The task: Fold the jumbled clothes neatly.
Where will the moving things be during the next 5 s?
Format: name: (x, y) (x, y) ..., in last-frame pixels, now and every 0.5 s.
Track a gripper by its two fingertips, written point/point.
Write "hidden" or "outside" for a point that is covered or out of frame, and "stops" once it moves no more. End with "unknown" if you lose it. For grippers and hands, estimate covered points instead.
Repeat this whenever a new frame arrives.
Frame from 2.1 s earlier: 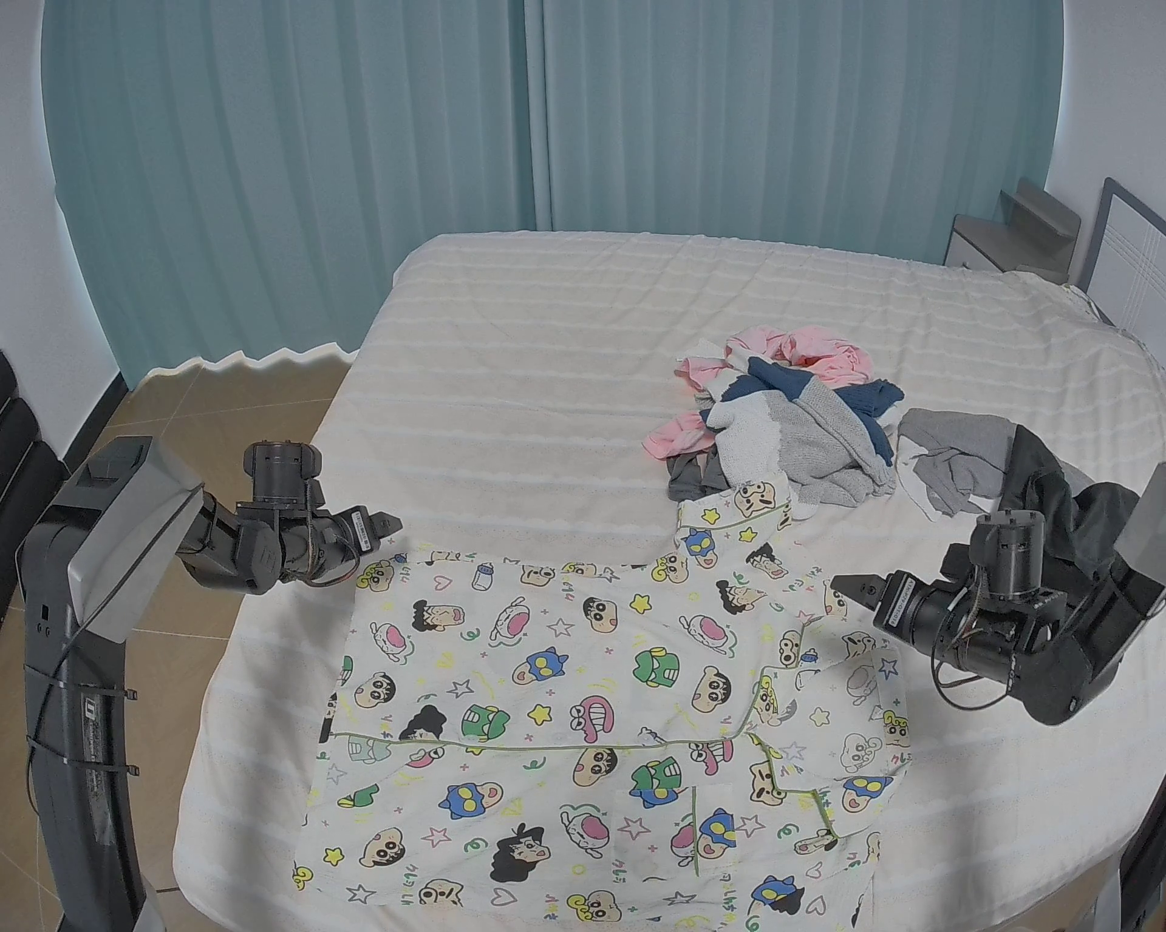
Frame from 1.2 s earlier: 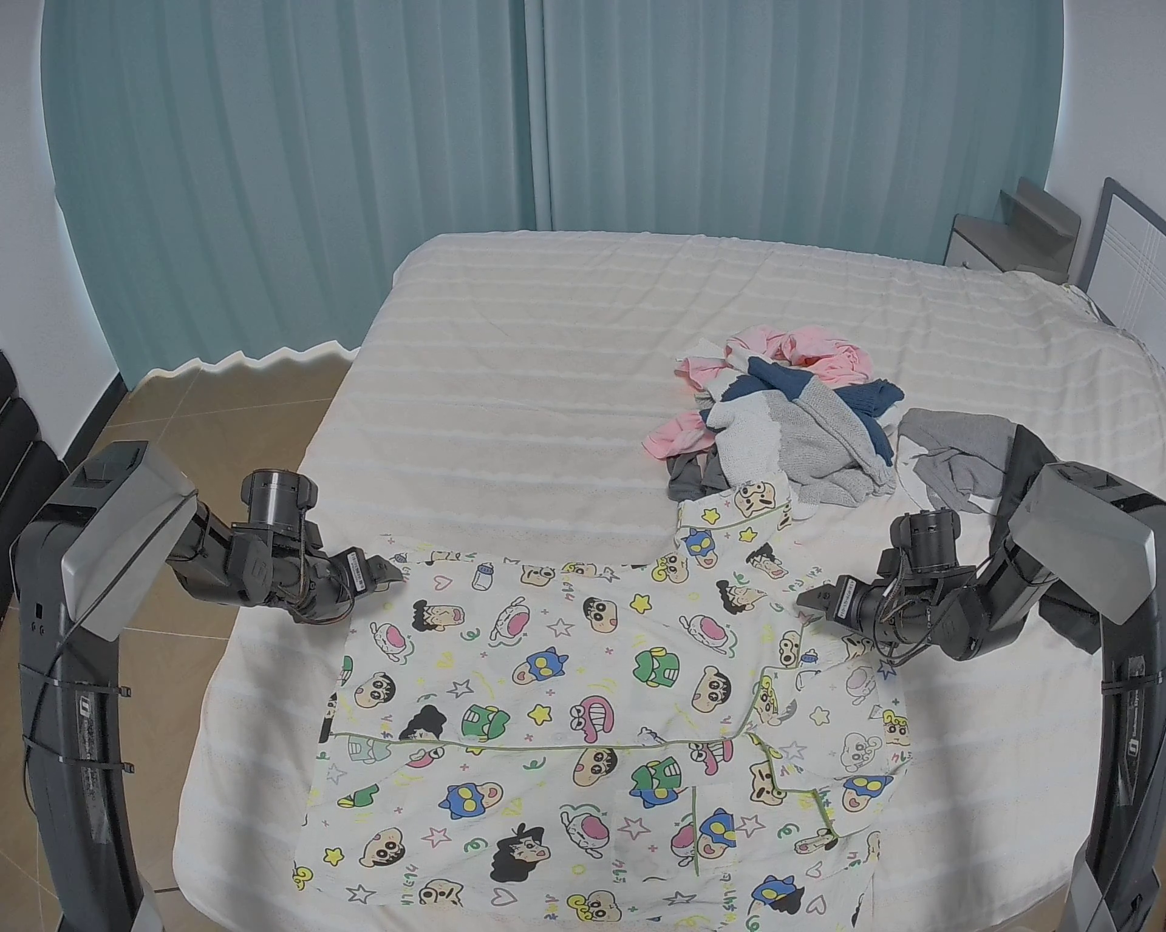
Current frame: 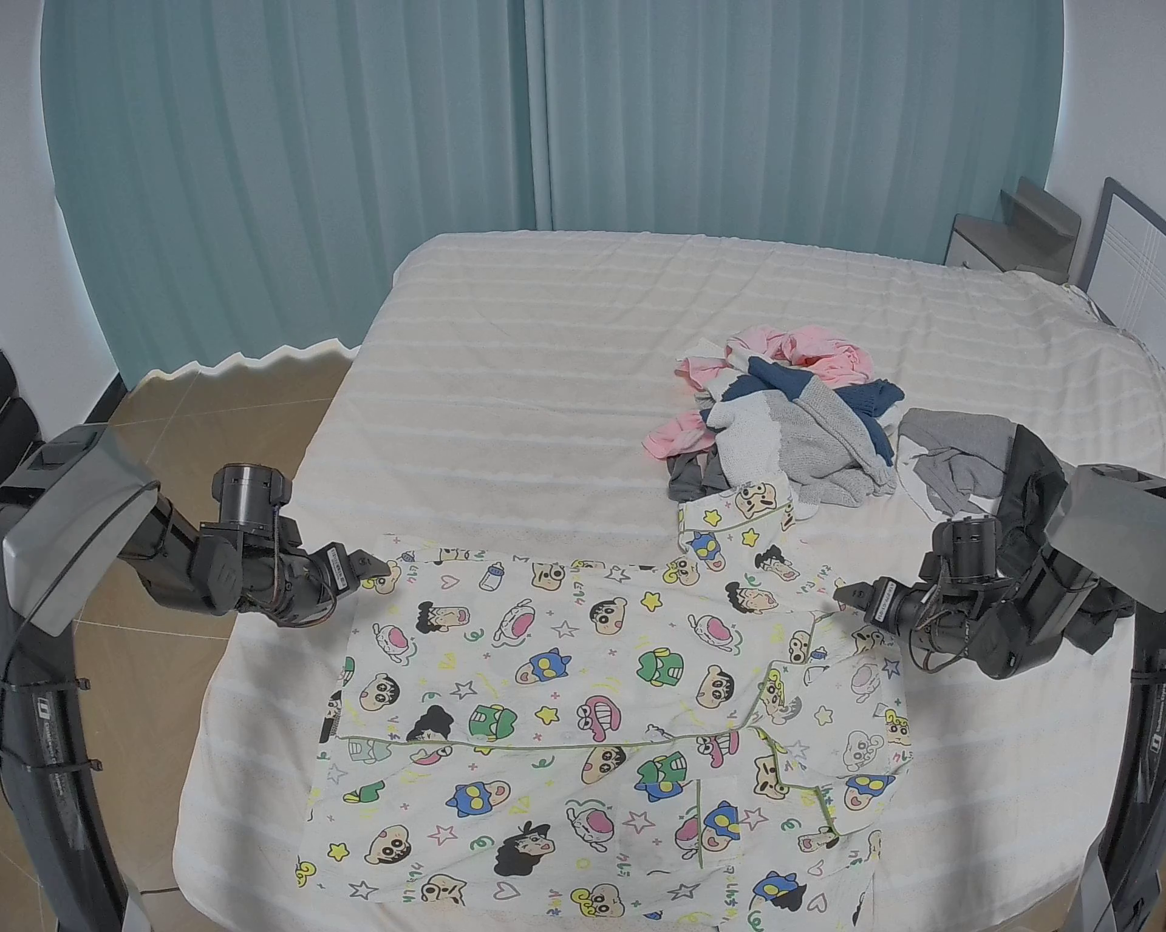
white cartoon-print pajama shirt: (625, 732) (623, 685) (621, 638) (619, 600) stops
robot's left gripper: (320, 602)/(380, 569) (306, 686)/(364, 647) (319, 740)/(365, 681) (326, 737)/(371, 674) (347, 742)/(395, 682) (347, 717)/(393, 657) (367, 693)/(373, 685) (357, 693)/(359, 690) (346, 689)/(348, 686) stops
robot's right gripper: (837, 586)/(892, 614) (852, 634)/(911, 662) (849, 700)/(908, 734) (838, 709)/(900, 739) (840, 699)/(901, 731) (836, 678)/(895, 713) (828, 699)/(888, 729) (790, 768)/(859, 780) (759, 800)/(831, 798) (736, 800)/(807, 797) (735, 807)/(808, 802)

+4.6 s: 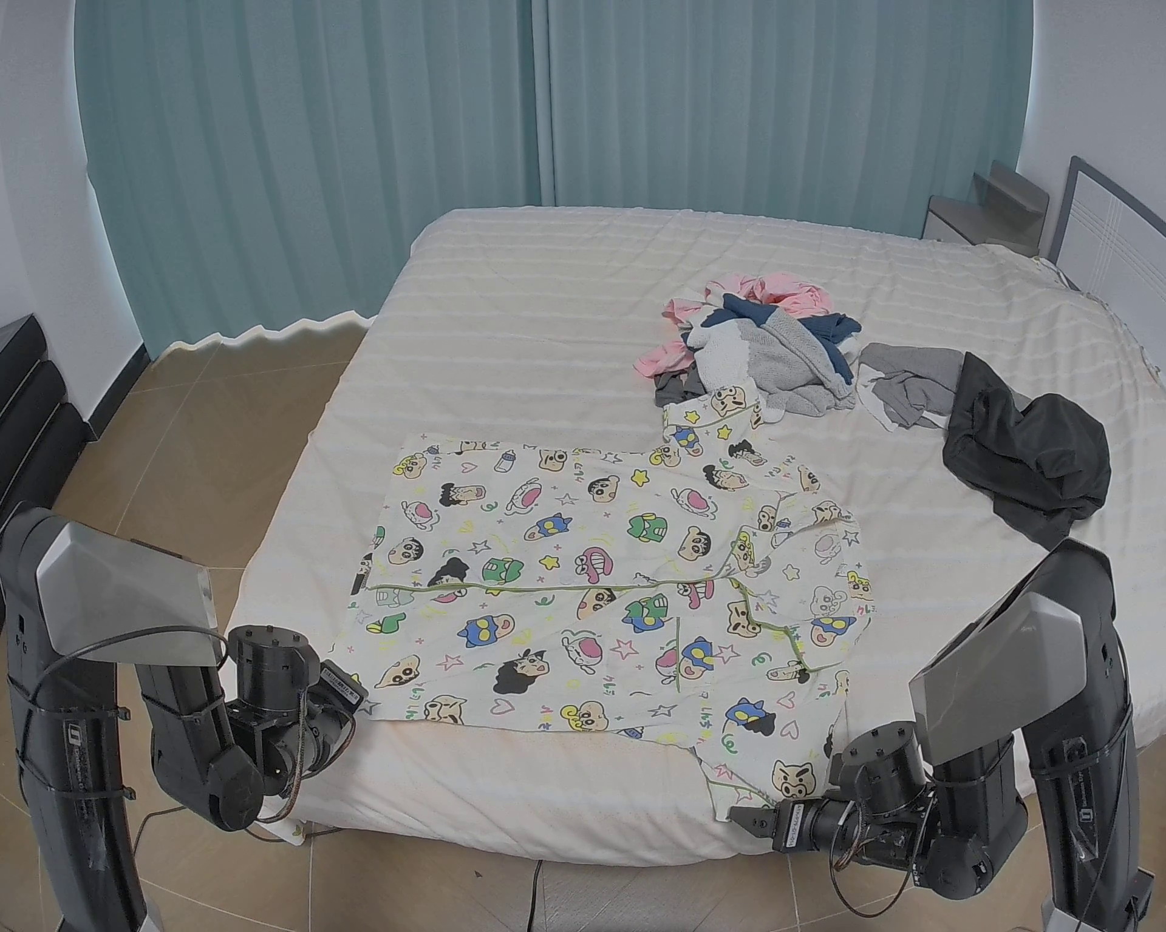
robot's left gripper: (345, 692)/(347, 689) (345, 691)/(347, 688) (344, 692)/(346, 689) (342, 693)/(344, 690) (347, 706)/(350, 704) (347, 735)/(349, 732) (333, 712)/(336, 710) (297, 693)/(350, 672) (333, 700)/(386, 682) (364, 691)/(371, 688) (356, 702)/(359, 701)
robot's right gripper: (734, 802)/(806, 799) (734, 807)/(806, 803) (745, 797)/(776, 797) (774, 802)/(778, 802) (793, 803)/(797, 803) (790, 822)/(794, 822) (791, 813)/(795, 813) (792, 811)/(796, 811) (789, 805)/(793, 805) stops

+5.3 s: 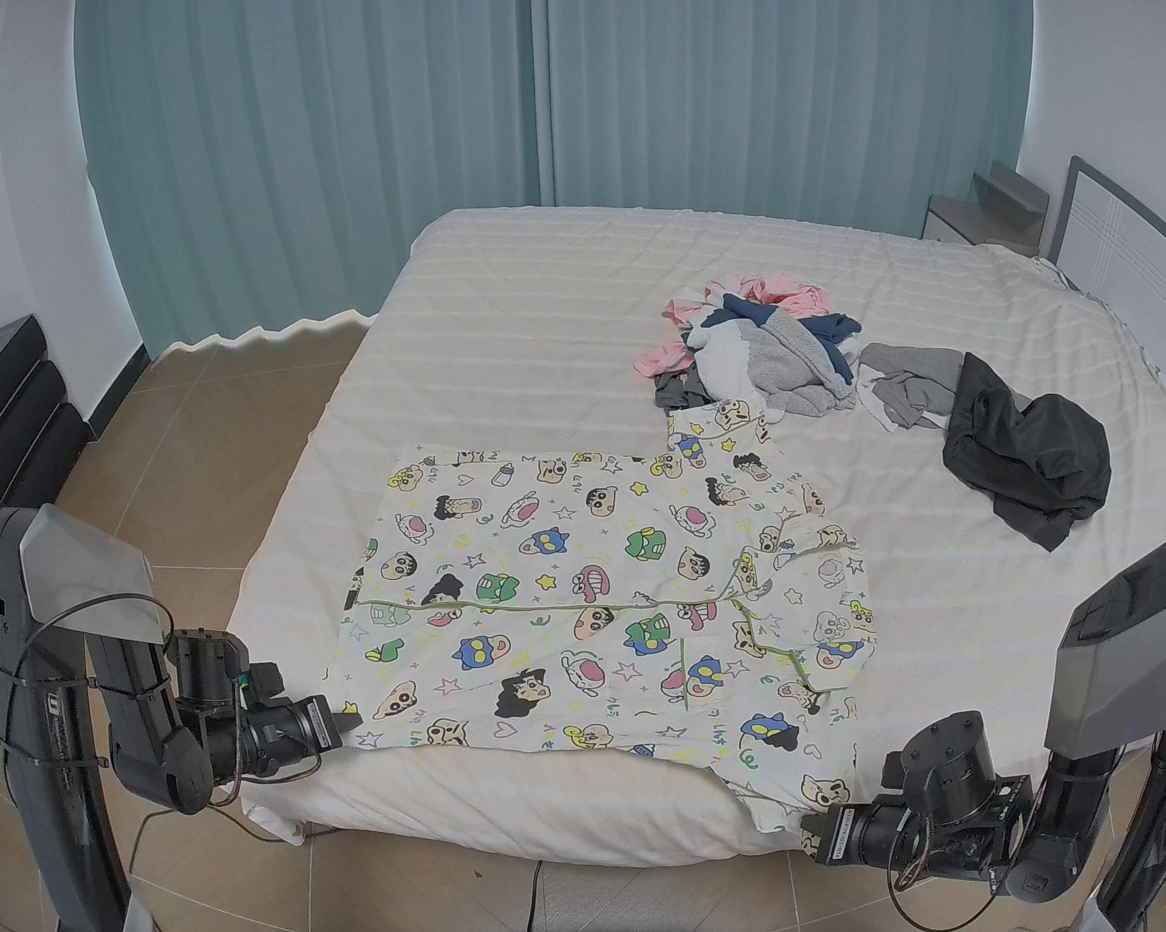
white cartoon-print pajama shirt: (618, 612) (615, 626) (615, 627) (618, 605) (618, 585) stops
robot's left gripper: (352, 717)/(354, 716) (347, 763)/(350, 763) (345, 723)/(348, 722) (368, 647)/(370, 645) (381, 595)/(384, 593) (393, 590)/(396, 588) (360, 606)/(404, 554) (322, 576)/(350, 507) (301, 655)/(312, 576) (297, 693)/(309, 626) (301, 711)/(314, 644)
robot's right gripper: (805, 814)/(809, 814) (810, 839)/(814, 839) (813, 792)/(817, 792) (809, 697)/(812, 698) (795, 630)/(799, 632) (792, 610)/(797, 611) (783, 564)/(838, 596) (807, 559)/(851, 615) (789, 582)/(823, 652) (762, 574)/(796, 642) (763, 578)/(793, 638)

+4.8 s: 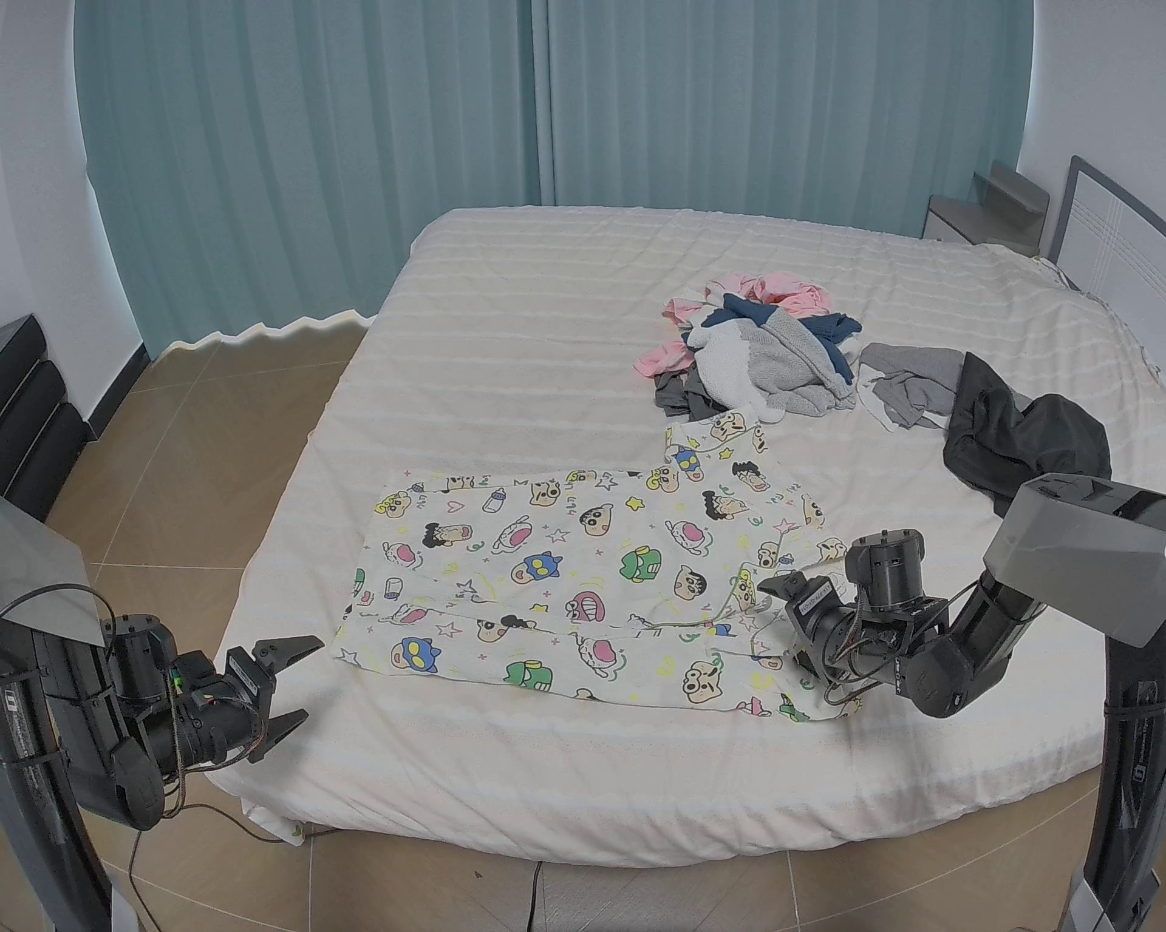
robot's right gripper: (763, 579)/(796, 645) (776, 605)/(778, 609) (776, 602)/(778, 605) (756, 622)/(758, 625) (740, 636)/(790, 696) (777, 587)/(832, 647) (757, 586)/(818, 598) (743, 595)/(801, 601) (777, 589)/(780, 589) (794, 563)/(797, 564) (811, 624)/(814, 624)

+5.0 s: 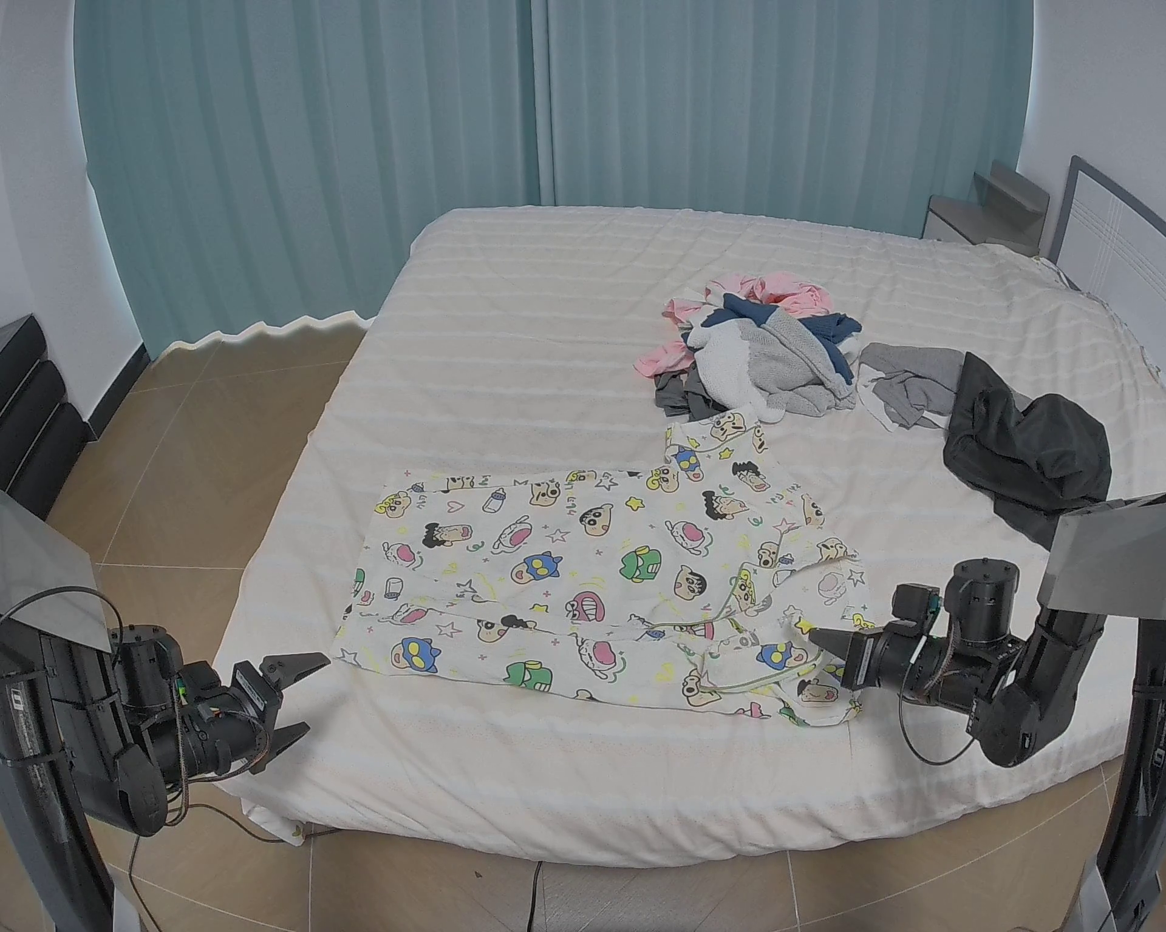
robot's right gripper: (811, 624)/(814, 624) (818, 691)/(820, 690) (812, 712)/(847, 694) (812, 680)/(870, 647) (797, 692)/(853, 690) (793, 679)/(847, 693) (782, 680)/(829, 693) (808, 669)/(810, 670) (816, 639)/(818, 640) (817, 614)/(819, 615) (809, 613)/(831, 624)

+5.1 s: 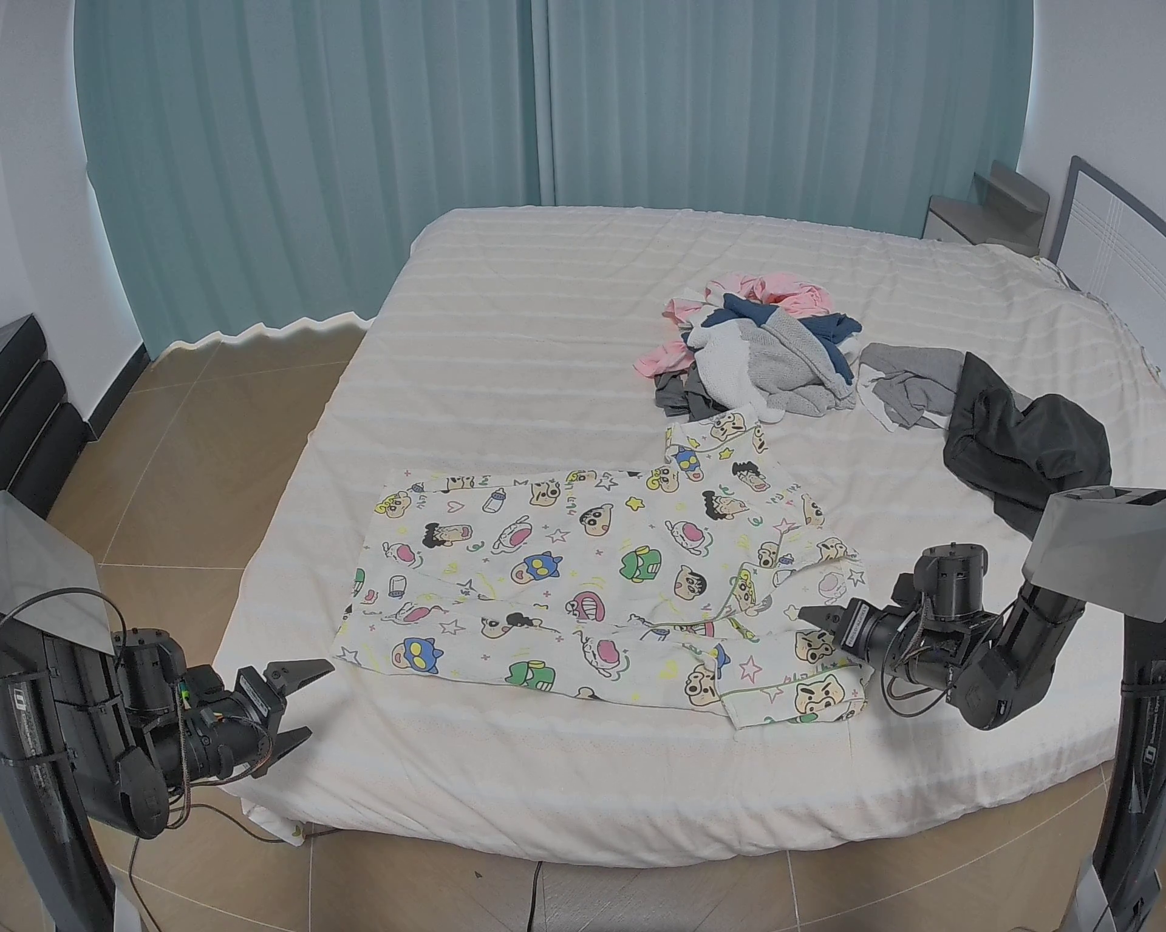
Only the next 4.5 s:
robot's left gripper: (304, 726)/(324, 665) (326, 723)/(359, 664) (389, 685)/(431, 626) (376, 676)/(420, 617) (369, 667)/(414, 610) (386, 644)/(394, 635) (383, 643)/(386, 640) (368, 637)/(370, 634) (368, 639)/(370, 637) (365, 654)/(368, 651)
robot's right gripper: (803, 604)/(845, 627) (845, 584)/(893, 632) (866, 610)/(910, 668) (876, 630)/(917, 686) (875, 638)/(912, 699) (859, 660)/(897, 718) (820, 690)/(865, 740) (799, 667)/(853, 708) (812, 676)/(820, 682) (825, 673)/(829, 675)

